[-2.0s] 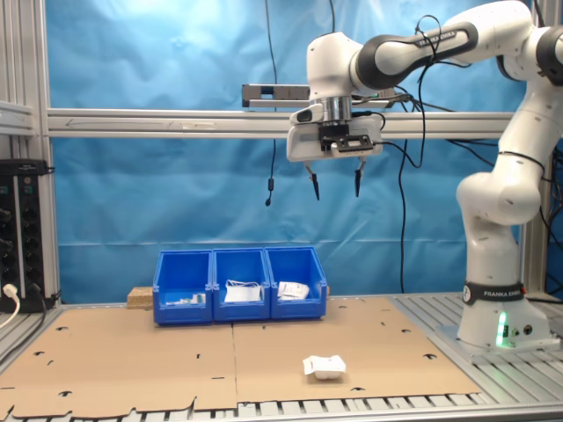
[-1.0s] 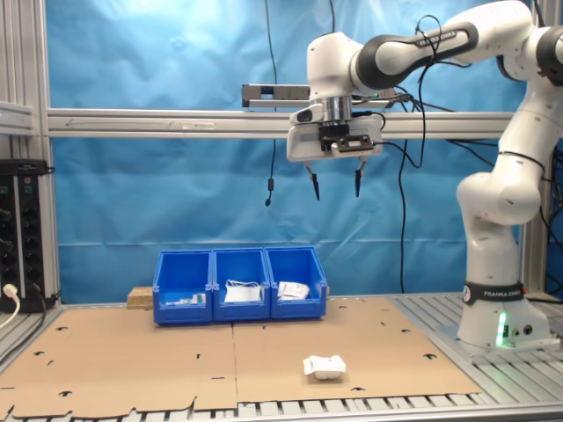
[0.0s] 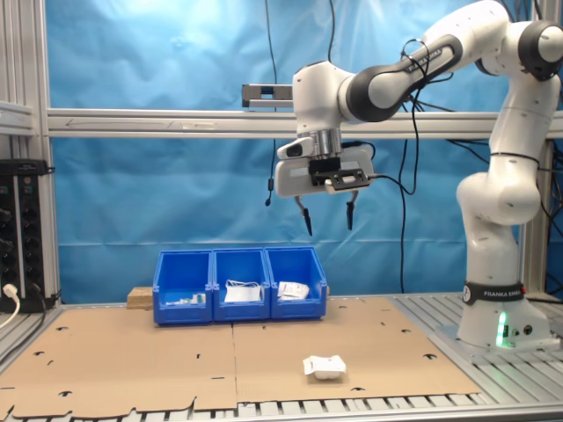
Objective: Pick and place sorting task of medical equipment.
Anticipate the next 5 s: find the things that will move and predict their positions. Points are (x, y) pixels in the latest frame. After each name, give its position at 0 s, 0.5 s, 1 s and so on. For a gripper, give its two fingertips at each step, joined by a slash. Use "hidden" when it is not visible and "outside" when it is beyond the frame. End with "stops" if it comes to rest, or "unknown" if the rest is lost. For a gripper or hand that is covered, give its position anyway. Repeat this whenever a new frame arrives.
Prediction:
gripper: (311, 236)/(348, 231) (308, 267)/(345, 259) (307, 301)/(344, 294) (318, 327)/(355, 321) (310, 341)/(348, 339) (305, 348)/(342, 348) (305, 353)/(343, 353) (309, 363)/(347, 362) (311, 370)/(349, 368) (303, 368)/(342, 368) (306, 372)/(344, 370)

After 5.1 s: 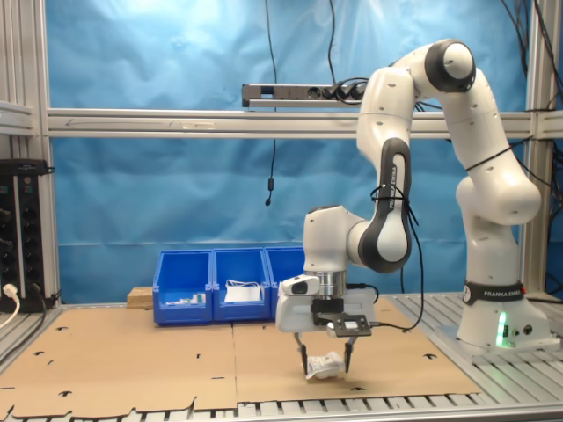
white packaged gauze roll: (325, 366) (326, 365) (326, 365) (326, 362) (326, 360) (324, 355) (311, 328) (293, 280) (292, 241) (294, 219) (299, 222)
gripper: (307, 373)/(345, 371) (308, 375)/(347, 373) (308, 375)/(346, 373) (307, 375)/(345, 373) (315, 374)/(338, 373) (323, 373)/(328, 373) (303, 346)/(308, 346) (286, 297)/(291, 298) (286, 254)/(291, 255) (292, 229)/(296, 229) (300, 226)/(304, 226)

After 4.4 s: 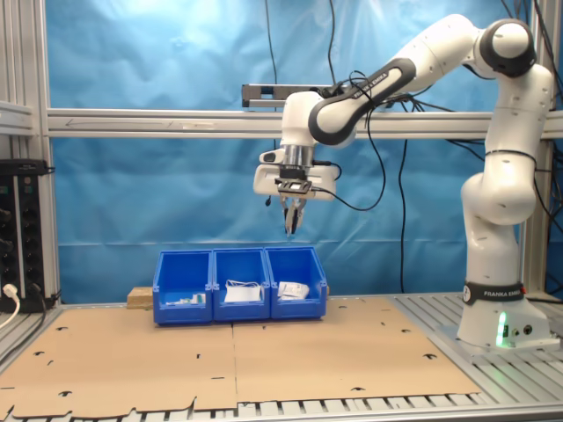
white packaged gauze roll: (293, 219) (298, 221) (302, 224) (306, 227) (304, 230) (302, 231) (301, 231) (300, 231) (300, 263) (300, 291) (300, 295)
gripper: (289, 231)/(293, 231) (299, 226)/(303, 226) (302, 230)/(306, 230) (303, 240)/(306, 241) (300, 243)/(303, 243) (299, 244)/(302, 244) (298, 244)/(301, 245) (296, 243)/(299, 243) (296, 243)/(299, 243) (290, 242)/(306, 244) (278, 237)/(303, 241)

